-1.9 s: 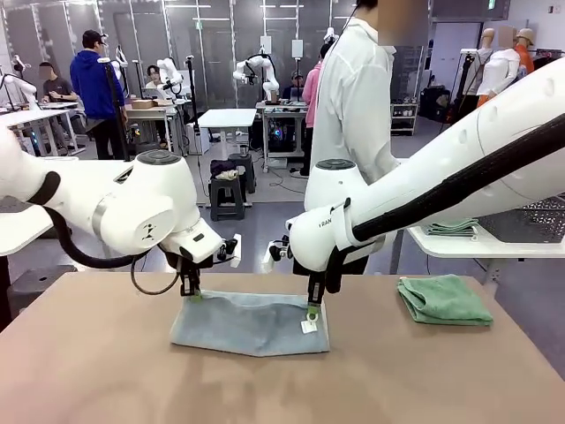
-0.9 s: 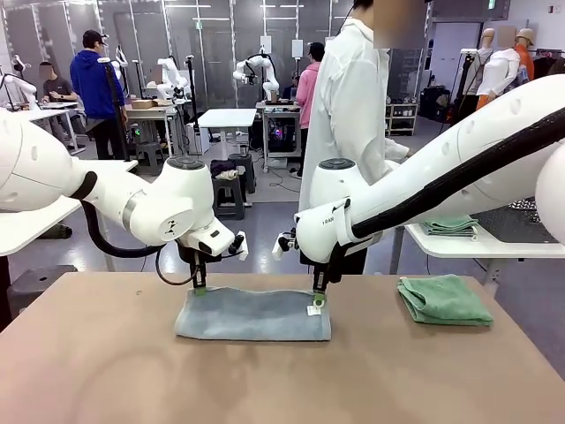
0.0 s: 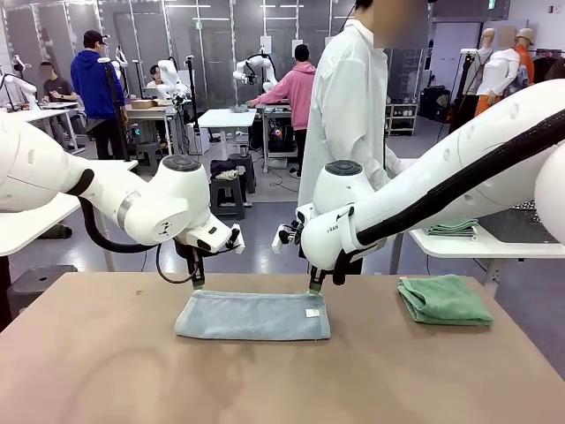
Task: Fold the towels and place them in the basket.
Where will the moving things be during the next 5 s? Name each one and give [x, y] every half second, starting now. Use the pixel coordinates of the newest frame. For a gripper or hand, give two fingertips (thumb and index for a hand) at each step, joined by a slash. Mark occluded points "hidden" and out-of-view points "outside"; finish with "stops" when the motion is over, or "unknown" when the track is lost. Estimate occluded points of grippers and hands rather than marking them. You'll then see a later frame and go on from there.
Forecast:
hand on the left: outside outside [433, 188]/[427, 196] [430, 191]/[423, 197] outside outside outside [469, 220]/[459, 227] [462, 221]/[454, 228] [461, 222]/[452, 229] outside
robot's left gripper: [199, 291]/[196, 276] [181, 283]/[185, 261] [165, 269]/[173, 247] [168, 275]/[176, 256] [157, 286]/[166, 269] [157, 288]/[166, 270] [158, 288]/[167, 270] [148, 281]/[158, 266] [137, 276]/[148, 262] stops
robot's right gripper: [319, 278]/[314, 294] [328, 267]/[320, 288] [339, 266]/[321, 287] [341, 262]/[324, 284] [322, 293]/[290, 301] [332, 307]/[294, 304] [331, 308]/[293, 304] [336, 310]/[299, 305] [334, 308]/[300, 302] [335, 311]/[302, 306] [332, 315]/[305, 311]

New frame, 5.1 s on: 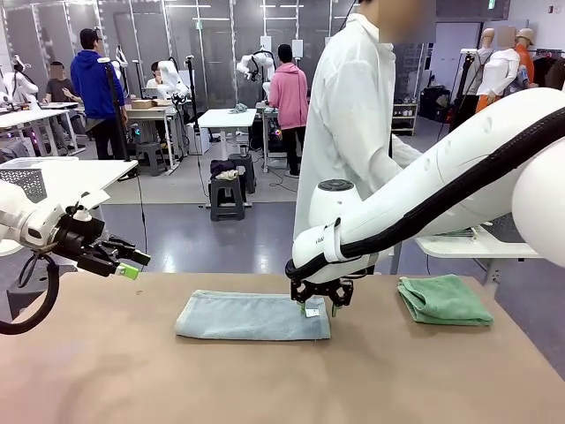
light blue towel: [253, 316] [253, 316] [253, 316] [259, 316] [284, 314] [298, 311] [287, 311] [269, 314] [263, 316] stops
dark gray plastic basket: [521, 211] [511, 203] hidden hidden [443, 178] hidden hidden [443, 178] hidden hidden hidden
hand on the right: outside outside [439, 140]/[445, 137] outside outside outside outside outside [453, 129]/[462, 128] outside outside
robot's right gripper: [333, 315]/[304, 310] [329, 317]/[308, 314] [323, 317]/[314, 316] [320, 316]/[318, 316] [348, 313]/[346, 313] [362, 306]/[360, 306] [328, 276]/[326, 276] [275, 282]/[273, 282] [244, 298]/[242, 297] [237, 292]/[235, 291] [244, 295]/[231, 291]

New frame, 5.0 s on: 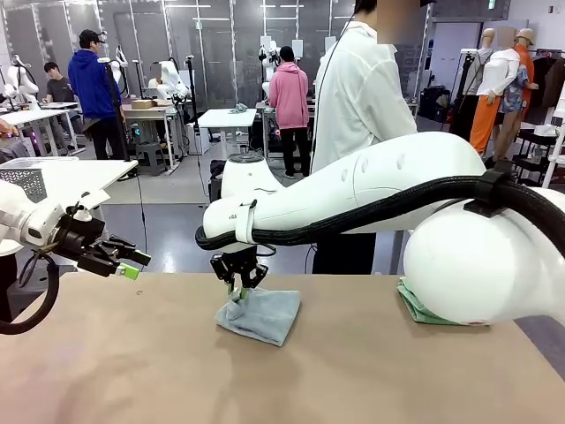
hand on the left: outside outside outside outside outside outside outside outside [275, 262]/[268, 269] [259, 254]/[254, 260] [281, 242]/[275, 247]
hand on the right: outside outside [417, 159]/[425, 158] [415, 159]/[424, 158] [413, 161]/[423, 159] [414, 159]/[424, 156] [420, 147]/[428, 144] [391, 173]/[399, 173] outside outside outside
robot's right gripper: [244, 295]/[231, 291] [282, 295]/[250, 285] [320, 319]/[284, 303] [315, 320]/[281, 303] [316, 320]/[281, 303] [316, 320]/[281, 303] [312, 317]/[279, 298] [303, 321]/[277, 304] [298, 320]/[279, 306] [292, 317]/[283, 311] [288, 315]/[286, 314]

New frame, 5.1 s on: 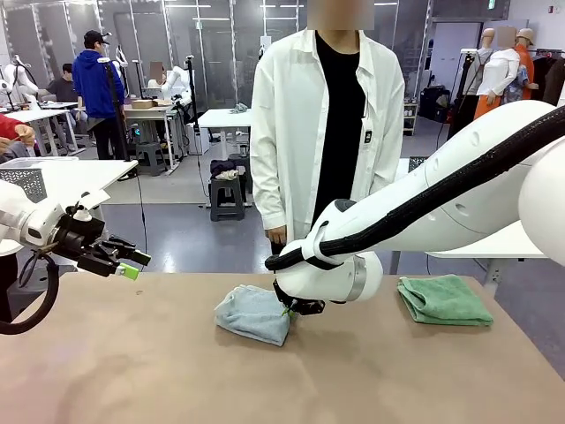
light blue towel: [254, 314] [261, 313] [283, 306] [390, 283] [416, 270] [419, 270] [423, 270] [429, 271] [435, 274] [442, 278] [444, 282]
hand on the left: [285, 240]/[279, 245] [279, 236]/[274, 241] [282, 243]/[277, 249] [251, 243]/[247, 248] [264, 248]/[260, 254] [260, 248]/[257, 253] stops
robot's right gripper: [287, 315]/[286, 314] [289, 315]/[287, 314] [310, 302]/[308, 301] [398, 259]/[397, 259] [422, 243]/[420, 243] [427, 243]/[425, 243] [427, 243]/[426, 243] [445, 241]/[444, 241] [448, 255]/[447, 254] [464, 264]/[463, 263] [473, 271]/[469, 269]

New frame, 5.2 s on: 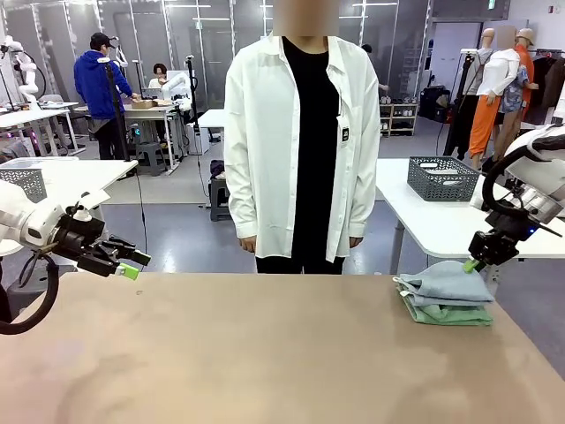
light blue towel: [445, 284] [446, 288] [447, 292] [447, 293] [447, 293] [447, 293] [447, 293] [435, 254] [421, 204] [435, 143] [445, 164]
green towel: [444, 300] [444, 300] [444, 300] [444, 300] [444, 300] [444, 300] [444, 300] [437, 260] [427, 210] [437, 151] [444, 172]
hand on the left: [255, 248]/[252, 253] [249, 250]/[245, 254] [242, 251]/[239, 256] [239, 254]/[234, 258] [246, 256]/[243, 260] [273, 260]/[270, 265] [286, 257]/[284, 263] outside outside [347, 267]/[341, 273] [370, 240]/[362, 247]
hand on the right: [350, 246]/[355, 247] [345, 245]/[350, 247] [340, 245]/[344, 247] [340, 246]/[344, 248] [352, 254]/[357, 256] [377, 264]/[383, 267] [460, 281]/[471, 295] [455, 242]/[465, 251] [425, 190]/[431, 188] [422, 136]/[429, 134] [433, 161]/[441, 160]
robot's right gripper: [476, 274]/[467, 270] [491, 271]/[468, 263] [517, 227]/[491, 219] outside/[538, 170] outside/[532, 176] stops

